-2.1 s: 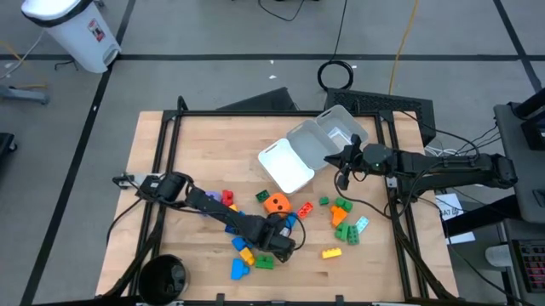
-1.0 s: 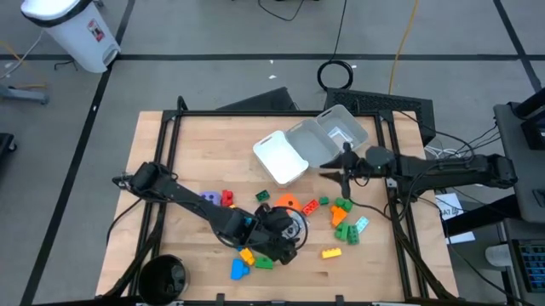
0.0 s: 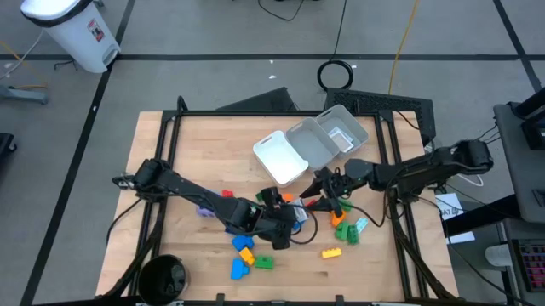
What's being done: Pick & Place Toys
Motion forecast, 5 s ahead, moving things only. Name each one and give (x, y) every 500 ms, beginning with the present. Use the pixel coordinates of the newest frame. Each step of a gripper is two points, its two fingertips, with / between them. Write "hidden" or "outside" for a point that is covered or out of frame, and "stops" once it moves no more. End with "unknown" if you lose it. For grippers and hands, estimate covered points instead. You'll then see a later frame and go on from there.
gray card box: (297, 210) (296, 206) (297, 203) (298, 201) (301, 194) (317, 156) (335, 129) stops
robot's left gripper: (290, 200)/(294, 220) (289, 199)/(294, 219) (290, 194)/(295, 214) (289, 193)/(295, 213) (288, 190)/(295, 210) (278, 197)/(278, 217) (278, 181)/(278, 200) (277, 170)/(279, 188) stops
robot's right gripper: (304, 209)/(299, 199) (305, 212)/(300, 201) (301, 206)/(298, 195) (301, 203)/(300, 200) (304, 202)/(304, 201) (321, 147)/(321, 145) (339, 119)/(340, 118) (334, 121)/(341, 118) (321, 159)/(321, 150) (331, 219)/(324, 207) (325, 203)/(325, 191)

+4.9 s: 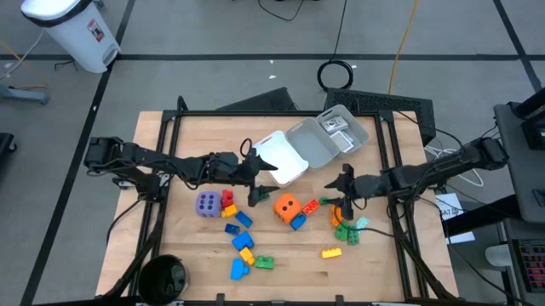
orange die: (287, 207) (287, 207) (287, 207) (287, 207) (287, 207) (287, 207) (287, 207) (286, 207) (284, 206) (284, 206) (295, 177)
robot's right gripper: (324, 200)/(325, 188) (324, 206)/(325, 195) (342, 204)/(345, 194) (347, 204)/(350, 196) (341, 208)/(343, 200) (332, 209)/(333, 202) (307, 215)/(305, 198) (294, 217)/(287, 203) (292, 213)/(288, 206) (290, 212)/(288, 208) (299, 187)/(299, 182)

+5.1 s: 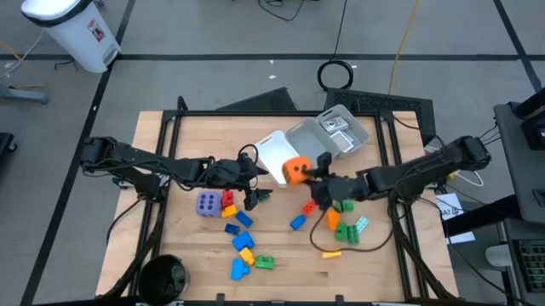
orange die: (297, 170) (309, 140) stops
purple die: (209, 203) (209, 203) (209, 203) (209, 203) (209, 203) (209, 203) (211, 204) (218, 203) (230, 198) (248, 201) (258, 209)
robot's left gripper: (269, 173)/(273, 190) (269, 173)/(273, 190) (269, 173)/(273, 190) (269, 173)/(273, 190) (248, 174)/(255, 188) (191, 187)/(206, 193) (200, 203)/(213, 205) (205, 205)/(211, 206) (220, 187)/(223, 189) (245, 196)/(247, 200) (252, 200)/(254, 204)
robot's right gripper: (303, 177)/(303, 172) (309, 142)/(310, 140) (308, 144)/(308, 141) (307, 143)/(307, 136) (301, 153)/(303, 142) (299, 169)/(300, 159) (299, 172)/(300, 162) (299, 172)/(300, 163) (294, 179)/(294, 169) (276, 207)/(272, 183) (265, 218)/(260, 195)

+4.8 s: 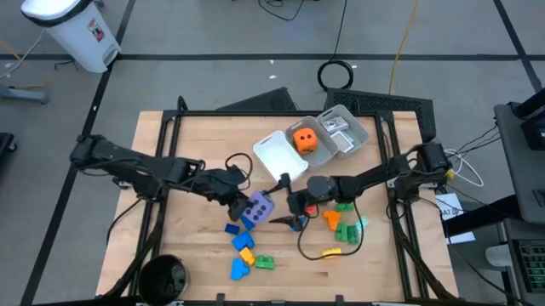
purple die: (258, 208) (258, 210) (259, 204) (277, 181) (308, 149) (312, 145) (312, 147) (316, 146) (319, 144) (313, 144) (312, 145)
robot's left gripper: (251, 199)/(253, 203) (253, 200)/(255, 204) (252, 183)/(254, 187) (248, 170)/(250, 174) (251, 171)/(254, 176) stops
robot's right gripper: (267, 219)/(262, 194) (263, 212)/(261, 201) (267, 206)/(266, 200) (288, 180)/(288, 176) (320, 149)/(321, 148) (322, 145)/(322, 143) (324, 150)/(324, 148) (333, 147)/(333, 146) (331, 149)/(331, 148) (327, 151)/(327, 148) (326, 146)/(326, 146)

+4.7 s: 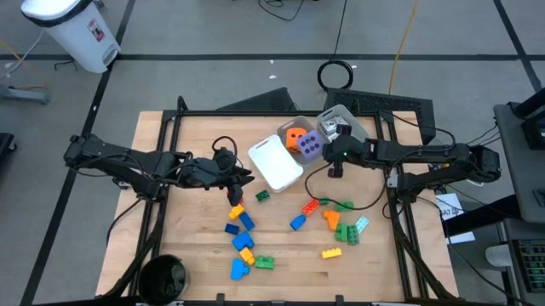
light blue brick: (361, 224) (361, 224) (361, 224) (361, 224) (361, 224) (361, 224) (361, 224) (361, 224) (359, 224) (354, 224) (349, 224)
green notched brick: (342, 231) (342, 231) (342, 231) (342, 231) (342, 231) (342, 231) (342, 231) (342, 231) (340, 232) (333, 235) (327, 237)
robot's left gripper: (252, 172)/(255, 177) (252, 172)/(255, 177) (254, 170)/(256, 175) (254, 171)/(256, 176) (254, 171)/(256, 176) (254, 171)/(256, 176) (253, 171)/(256, 176) (260, 176)/(262, 181) (263, 175)/(265, 181) (264, 171)/(267, 176) (264, 171)/(267, 176)
robot's right gripper: (323, 146)/(323, 146) (329, 142)/(329, 142) (327, 149)/(327, 149) (323, 154)/(323, 154) (314, 142)/(314, 142) (313, 151)/(313, 151) (314, 154)/(314, 154) (318, 199)/(315, 188) (358, 227)/(354, 211) (361, 229)/(357, 219) (357, 227)/(356, 222)

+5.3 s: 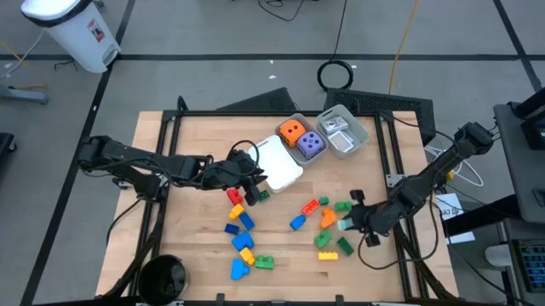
light blue brick: (346, 224) (316, 187) (297, 178) hidden hidden (271, 169) (272, 171) (272, 172) (272, 172) (272, 172) hidden
long green brick: (344, 207) hidden (344, 207) (344, 207) (344, 207) (344, 207) (344, 207) (343, 208) (343, 210) (338, 205) (324, 186)
orange brick: (328, 218) (328, 218) (328, 218) (328, 218) (328, 218) (328, 218) (328, 218) (327, 219) (325, 220) (323, 221) (317, 224)
robot's left gripper: (265, 170)/(268, 176) (291, 169)/(297, 182) (298, 169)/(305, 182) (301, 176)/(302, 179) (282, 161)/(284, 163) (265, 157)/(268, 160) (262, 152)/(269, 158) (263, 156)/(271, 163) (265, 154)/(272, 161) (270, 151)/(277, 158) (286, 159)/(290, 168)
robot's right gripper: (344, 227)/(343, 222) (314, 188)/(314, 183) (302, 180)/(303, 176) (301, 180)/(302, 176) (311, 175)/(315, 167) (327, 176)/(331, 166) (328, 192)/(333, 176) (340, 212)/(341, 196) (345, 213)/(346, 201) (339, 214)/(339, 208) (316, 176)/(317, 171)

